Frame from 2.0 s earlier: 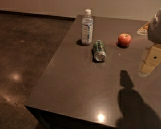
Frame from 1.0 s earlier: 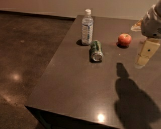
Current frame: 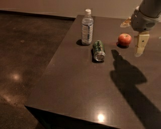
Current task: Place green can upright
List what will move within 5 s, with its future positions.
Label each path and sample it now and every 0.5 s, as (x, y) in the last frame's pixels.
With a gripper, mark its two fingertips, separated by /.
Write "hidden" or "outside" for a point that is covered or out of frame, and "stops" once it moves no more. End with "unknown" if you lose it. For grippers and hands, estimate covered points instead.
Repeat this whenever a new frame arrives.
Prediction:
robot gripper: (121, 26)/(137, 56) (113, 26)/(134, 53) (106, 26)/(132, 50) (100, 26)/(128, 48) (96, 27)/(124, 48) (92, 29)/(121, 49) (87, 35)/(118, 50) (85, 40)/(117, 51) (84, 45)/(116, 51) (86, 48)/(111, 52) (88, 51)/(106, 53)

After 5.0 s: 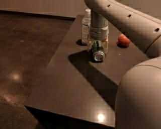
green soda can: (98, 51) (97, 49) (101, 45) (104, 41) (106, 39) (105, 39) (104, 40) (105, 42) (105, 45) (104, 45) (102, 46)
robot gripper: (88, 51)/(106, 53) (91, 50)/(104, 51) (94, 45)/(108, 48) (97, 41)/(111, 43) (99, 38)/(113, 40) (97, 38)/(112, 40) (96, 39)/(111, 40) (97, 41)/(109, 41) (98, 44)/(108, 42) (97, 45)/(108, 42) (95, 47)/(106, 43)

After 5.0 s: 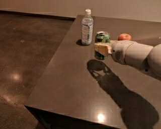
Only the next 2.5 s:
green soda can: (102, 46) (101, 48) (99, 51) (97, 54) (95, 56) (94, 57)
robot gripper: (95, 47)/(106, 43) (93, 49)/(106, 45) (92, 51)/(104, 48) (89, 54)/(103, 51) (84, 56)/(107, 50) (80, 58)/(111, 50)

